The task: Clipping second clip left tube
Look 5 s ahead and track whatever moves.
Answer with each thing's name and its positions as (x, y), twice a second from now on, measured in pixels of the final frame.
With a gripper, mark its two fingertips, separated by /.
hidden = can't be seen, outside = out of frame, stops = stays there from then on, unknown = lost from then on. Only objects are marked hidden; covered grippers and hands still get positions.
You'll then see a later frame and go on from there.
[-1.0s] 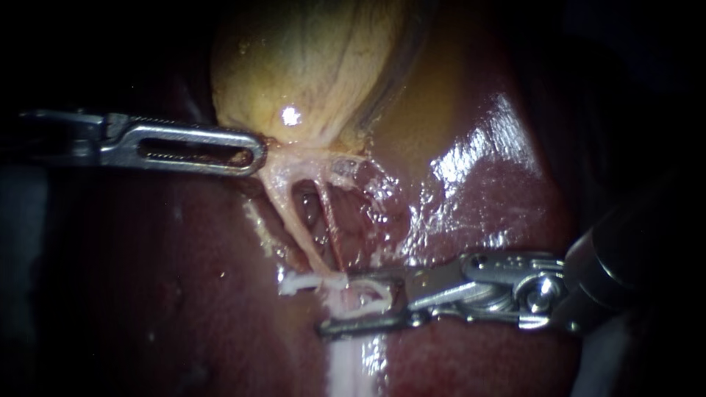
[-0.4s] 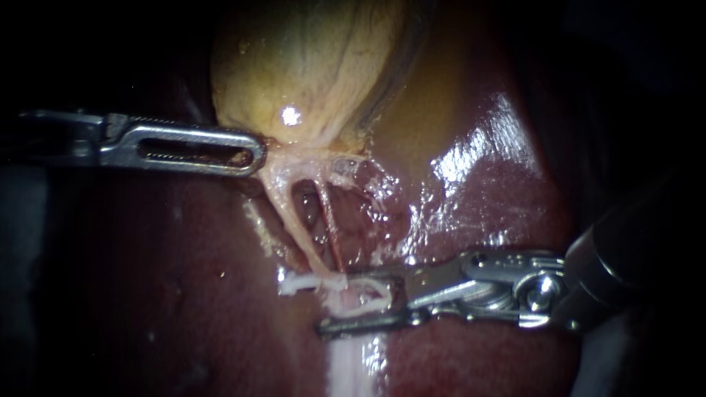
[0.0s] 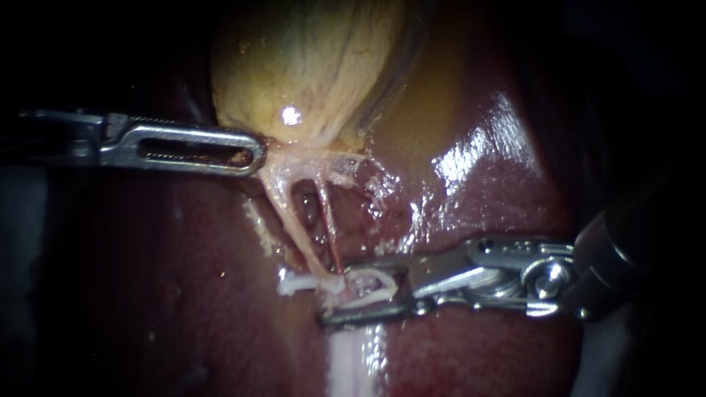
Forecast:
white plastic clip: (367, 287) (375, 269) (378, 268) (373, 269) (360, 272) (344, 275) (324, 277) (309, 281) (300, 286) (295, 285) (291, 283)
pale pink duct: (297, 228) (297, 228) (297, 228) (297, 228) (296, 229) (293, 229) (292, 229) (289, 230) (284, 231) stops
right gripper: (338, 269)/(320, 320) (341, 249)/(328, 305) (343, 247)/(330, 303) (338, 247)/(323, 305) (326, 250)/(310, 308) (311, 253)/(295, 312) (289, 256)/(276, 313) (274, 262)/(262, 317) (264, 265)/(251, 322) (257, 274)/(248, 313) (249, 285)/(246, 300)

